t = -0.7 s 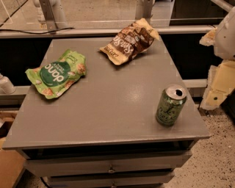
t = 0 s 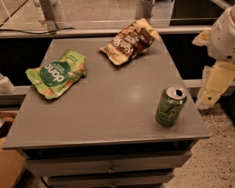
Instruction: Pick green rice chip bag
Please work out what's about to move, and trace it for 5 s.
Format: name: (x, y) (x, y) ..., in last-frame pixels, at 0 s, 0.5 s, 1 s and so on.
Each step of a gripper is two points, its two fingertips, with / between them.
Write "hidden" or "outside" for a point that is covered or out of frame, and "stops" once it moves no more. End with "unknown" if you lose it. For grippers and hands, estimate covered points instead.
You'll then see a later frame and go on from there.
robot gripper: (203, 106)/(194, 42) (179, 95)/(169, 33) (155, 83)/(144, 24) (130, 86)/(118, 22) (113, 93)/(101, 26) (101, 90)/(88, 25) (86, 88)/(72, 29) (73, 88)/(59, 36) (68, 89)/(57, 44) (66, 87)/(59, 53) (67, 82)/(64, 64)

